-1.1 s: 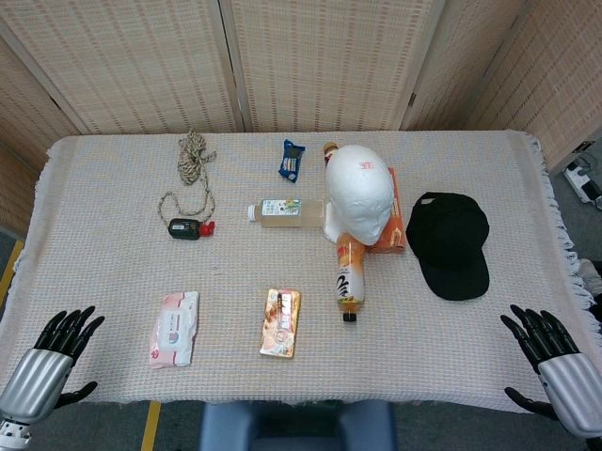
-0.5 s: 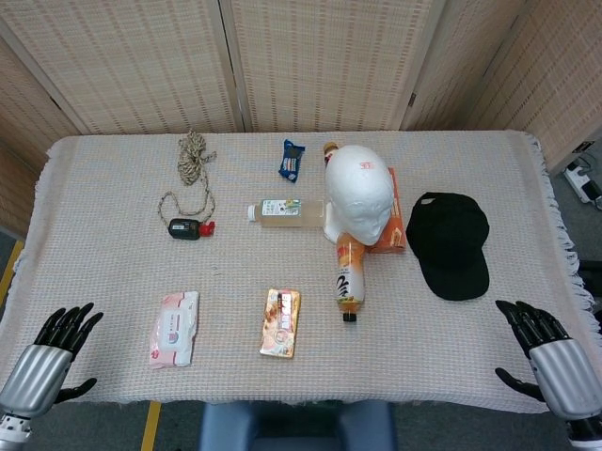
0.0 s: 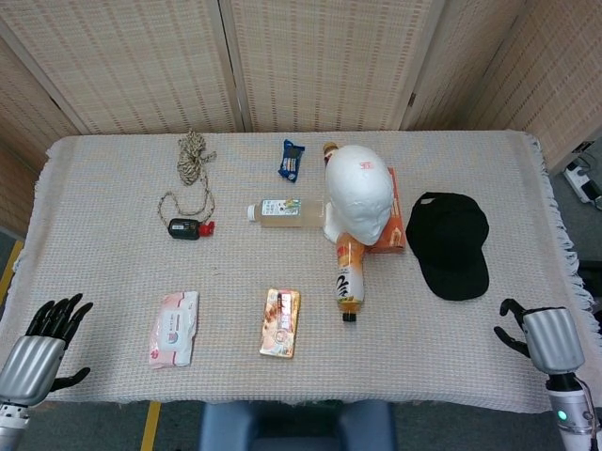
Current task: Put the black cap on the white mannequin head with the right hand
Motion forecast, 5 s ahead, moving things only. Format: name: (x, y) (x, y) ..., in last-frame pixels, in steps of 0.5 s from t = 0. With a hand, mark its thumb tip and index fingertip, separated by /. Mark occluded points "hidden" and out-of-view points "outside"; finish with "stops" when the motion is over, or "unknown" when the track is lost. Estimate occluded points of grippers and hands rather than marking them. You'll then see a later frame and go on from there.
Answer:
black baseball cap: (450, 244) (450, 244) (450, 244) (450, 244) (449, 243) (450, 234) (454, 218) (475, 182) (449, 151) (380, 140) (366, 177)
left robot hand: (89, 369)/(92, 303) (91, 365)/(94, 301) (87, 363)/(89, 298) (86, 360)/(87, 297) (84, 359)/(86, 295) (82, 357)/(81, 293) (80, 356)/(76, 291) (78, 355)/(73, 290) stops
right robot hand: (495, 328)/(501, 314) (480, 317)/(486, 302) (467, 305)/(476, 286) (460, 299)/(468, 281) (456, 295)/(464, 276) (458, 284)/(466, 266) (472, 264)/(479, 251) (491, 236)/(496, 218) (465, 210)/(470, 183) (401, 203)/(402, 179) (375, 228)/(378, 210)

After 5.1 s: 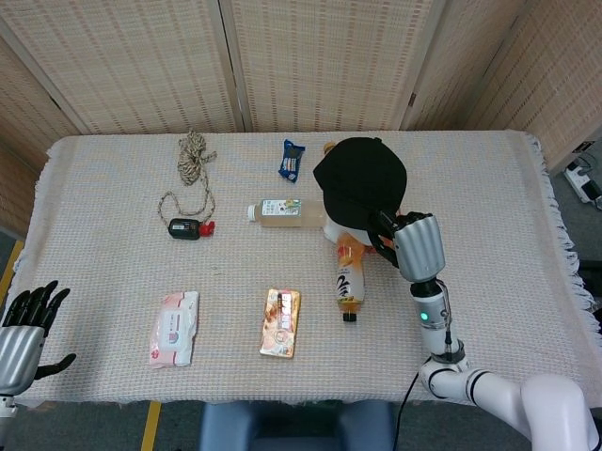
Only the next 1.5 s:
left robot hand: (75, 355)/(70, 289) (76, 356)/(71, 290) (80, 359)/(76, 292) (85, 364)/(84, 297)
right robot hand: (370, 233)/(373, 216) (389, 236)/(392, 206) (439, 266)/(453, 236) (511, 330)/(516, 262)

